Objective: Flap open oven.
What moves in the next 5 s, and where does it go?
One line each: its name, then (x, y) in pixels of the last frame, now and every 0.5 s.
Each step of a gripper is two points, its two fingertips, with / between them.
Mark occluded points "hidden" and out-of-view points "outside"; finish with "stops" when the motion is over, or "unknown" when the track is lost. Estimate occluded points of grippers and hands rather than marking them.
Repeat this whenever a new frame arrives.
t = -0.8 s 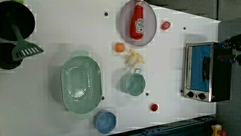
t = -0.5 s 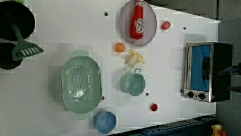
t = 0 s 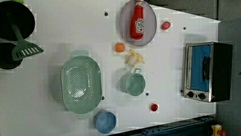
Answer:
blue oven door with black handle: (200, 68) (200, 68) (200, 68) (200, 68) (200, 68) (200, 68) (199, 68) (196, 68) (188, 68) (180, 67) (180, 67)
robot gripper: outside (216, 83)/(218, 86) (218, 81)/(220, 84) (217, 79)/(218, 81) (213, 75)/(213, 77) (208, 71)/(209, 73) (205, 69)/(205, 71) (196, 67)/(196, 69) (182, 66)/(182, 69) (173, 66)/(173, 68) (170, 60)/(170, 62)

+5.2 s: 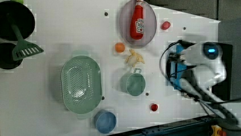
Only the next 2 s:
robot gripper: (169, 57)/(169, 59) (186, 52)/(188, 56) (198, 59)/(200, 63) (211, 66)/(213, 70) (220, 71)/(221, 74)

